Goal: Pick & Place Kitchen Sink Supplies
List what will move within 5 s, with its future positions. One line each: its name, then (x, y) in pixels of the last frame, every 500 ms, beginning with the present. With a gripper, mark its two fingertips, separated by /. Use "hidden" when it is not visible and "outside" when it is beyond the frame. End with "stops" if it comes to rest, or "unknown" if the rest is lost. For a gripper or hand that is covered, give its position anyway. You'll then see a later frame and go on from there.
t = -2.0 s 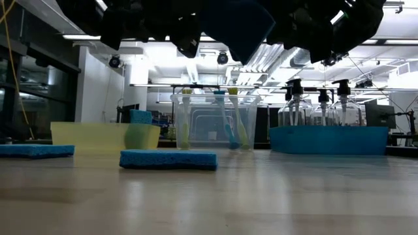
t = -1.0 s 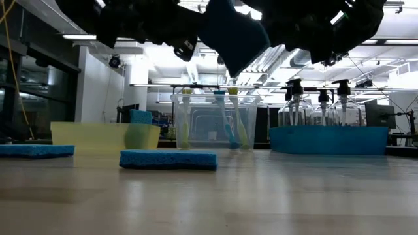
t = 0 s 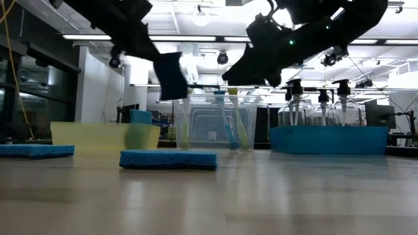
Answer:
blue sponge: (170, 76) (145, 68) (140, 92) (135, 115) (132, 124) (130, 127) (131, 128) stops
robot's left gripper: (161, 59)/(162, 59) (139, 52)/(139, 52) (128, 78)/(128, 78) (131, 100)/(131, 100) (127, 108)/(127, 108) (130, 115)/(131, 115) (130, 114)/(137, 114) (135, 104)/(143, 104) (145, 92)/(152, 91) (150, 64)/(156, 61) (145, 48)/(150, 44)
robot's right gripper: (222, 78)/(227, 83) (224, 80)/(229, 84) (224, 80)/(229, 85) (224, 79)/(229, 84) (224, 79)/(228, 84) (224, 78)/(228, 83) (224, 79)/(229, 84) (225, 80)/(229, 86) (228, 85)/(231, 91) (256, 93)/(254, 103) outside/(395, 151)

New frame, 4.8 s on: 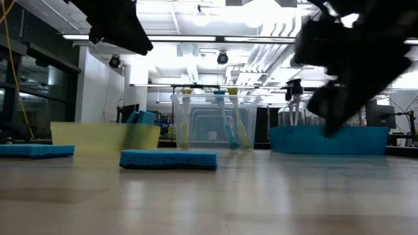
blue sponge: hidden hidden hidden hidden hidden hidden (377, 128) (346, 113) (293, 87) (250, 67) (245, 67)
robot's left gripper: (147, 51)/(152, 48) (145, 48)/(150, 44) (144, 50)/(149, 46) (144, 50)/(148, 46) (144, 50)/(148, 46) (144, 51)/(148, 46) (144, 50)/(149, 46) (155, 61)/(160, 57) (193, 50)/(197, 44) (215, 43)/(219, 32) (218, 45)/(227, 29)
robot's right gripper: (335, 119)/(321, 133) outside outside outside outside outside (402, 151)/(402, 152) (292, 76)/(292, 76) (253, 46)/(253, 46) (247, 45)/(247, 45) (239, 45)/(239, 45)

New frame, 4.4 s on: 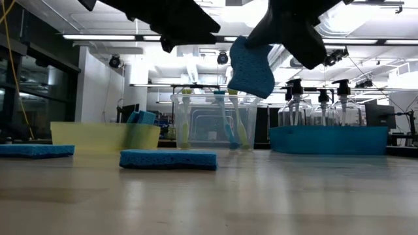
blue sponge: (251, 67) (246, 67) (241, 67) (239, 67) (240, 68) (240, 69) (236, 72) (226, 75) (196, 73) (156, 71) (127, 77)
robot's left gripper: (214, 40)/(217, 30) (214, 44)/(223, 28) (221, 54)/(230, 38) (225, 47)/(230, 37) (226, 44)/(228, 40) (227, 43)/(227, 42) (227, 43)/(227, 42) (222, 51)/(222, 50) (200, 53)/(201, 53) (152, 44)/(153, 44) (120, 55)/(120, 55)
robot's right gripper: (248, 44)/(248, 44) (241, 46)/(241, 46) (237, 45)/(237, 45) (236, 45)/(236, 45) (236, 45)/(236, 45) (236, 45)/(236, 45) (236, 47)/(237, 38) (245, 31)/(253, 19) (254, 47)/(262, 40) (256, 71)/(263, 64) (251, 76)/(260, 69)

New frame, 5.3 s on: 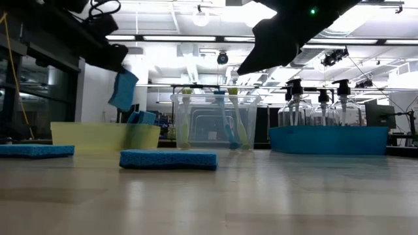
blue sponge: (123, 90) (123, 104) (122, 117) (121, 122) (124, 125) (125, 126) (125, 128) stops
robot's left gripper: (122, 68)/(123, 68) (124, 83)/(124, 83) (119, 95)/(120, 95) (116, 100)/(117, 100) (121, 103)/(122, 103) (125, 108)/(126, 108) (127, 109)/(128, 109) (127, 112)/(132, 111) (126, 111)/(134, 110) (128, 102)/(135, 100) (138, 76)/(138, 68)
robot's right gripper: (239, 74)/(247, 68) (237, 76)/(245, 71) (235, 75)/(243, 70) (234, 75)/(242, 70) (233, 78)/(241, 73) (233, 78)/(241, 73) (233, 78)/(241, 73) (233, 78)/(240, 74) (233, 79)/(240, 75) (232, 79)/(239, 75) (234, 83)/(239, 81)

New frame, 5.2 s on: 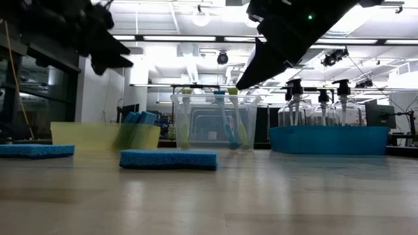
blue and white dish brush: hidden hidden hidden hidden hidden hidden hidden (30, 34) (90, 33) (165, 32) (179, 39)
robot's left gripper: (132, 63)/(129, 52) (84, 49)/(70, 31) outside outside outside outside outside (8, 46)/outside (118, 24)/(118, 24) (181, 31)/(182, 30) (172, 47)/(174, 47)
robot's right gripper: (238, 88)/(243, 87) (245, 88)/(249, 87) (248, 89)/(251, 88) (249, 90)/(251, 89) (249, 90)/(252, 89) (249, 90)/(252, 89) (250, 91)/(252, 89) (248, 90)/(251, 89) (216, 84)/(222, 85) (208, 85)/(214, 85) (245, 105)/(250, 97)

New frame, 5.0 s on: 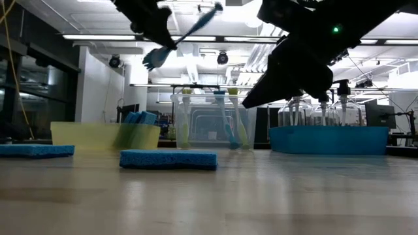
blue and white dish brush: (179, 39) (185, 55) (195, 67) (197, 81) (199, 95) (201, 110) (203, 115) (203, 118) stops
robot's left gripper: (172, 47)/(174, 47) (171, 52)/(171, 55) (184, 55)/(181, 58) (183, 66)/(180, 67) (189, 80)/(185, 80) (199, 91)/(195, 92) (200, 96)/(197, 97) (207, 93)/(197, 98) (213, 79)/(203, 86) (203, 42)/(200, 53) (185, 33)/(185, 37)
robot's right gripper: (245, 105)/(250, 97) (245, 105)/(252, 99) (246, 107)/(254, 102) (246, 106)/(254, 102) (245, 105)/(255, 103) (244, 103)/(255, 103) (245, 103)/(256, 104) (248, 107)/(259, 108) (248, 107)/(259, 108) (252, 111)/(262, 112) (254, 114)/(262, 114)

